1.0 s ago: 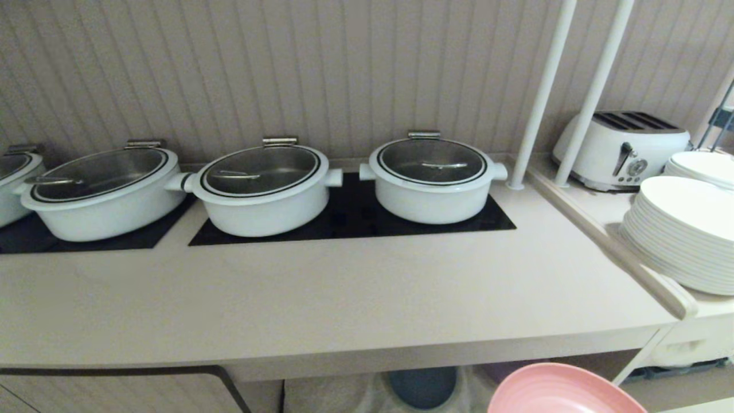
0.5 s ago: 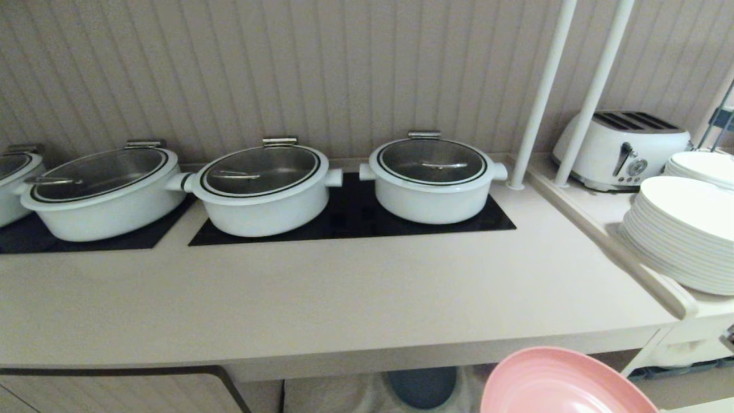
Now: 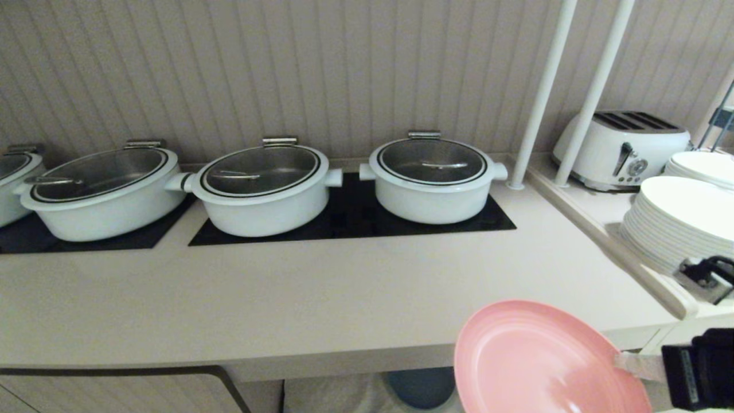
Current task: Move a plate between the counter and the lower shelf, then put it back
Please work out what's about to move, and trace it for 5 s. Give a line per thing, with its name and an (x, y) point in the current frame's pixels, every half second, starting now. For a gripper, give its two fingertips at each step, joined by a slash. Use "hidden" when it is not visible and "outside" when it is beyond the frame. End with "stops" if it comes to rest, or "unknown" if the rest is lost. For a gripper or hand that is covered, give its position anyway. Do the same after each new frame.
pink plate: (552, 372) (493, 328) (435, 283) (419, 282) (419, 283) (425, 278) stops
robot's right gripper: (617, 364)/(619, 364) (560, 309)/(562, 310) (487, 272)/(488, 272) (465, 272)/(466, 272) (466, 275)/(467, 275) (471, 270)/(472, 270) (471, 270)/(473, 270) (471, 271)/(473, 271) (460, 269)/(487, 274) (458, 260)/(496, 268) (472, 259)/(511, 267)

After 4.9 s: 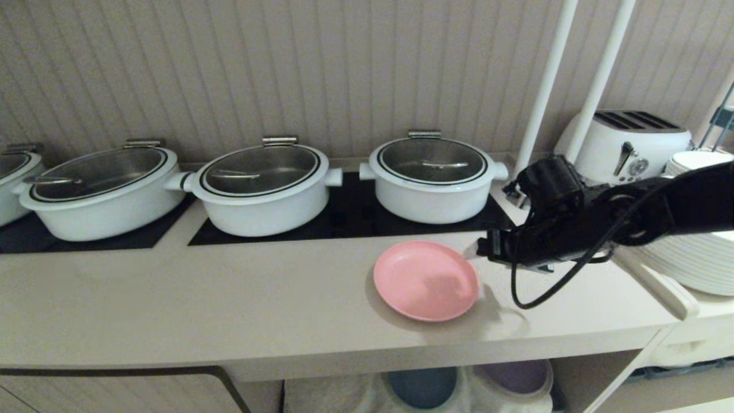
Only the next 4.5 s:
robot's right gripper: (464, 259)/(508, 268) (506, 271)/(519, 273) (580, 312)/(582, 312) (673, 389)/(676, 389) outside outside outside outside stops

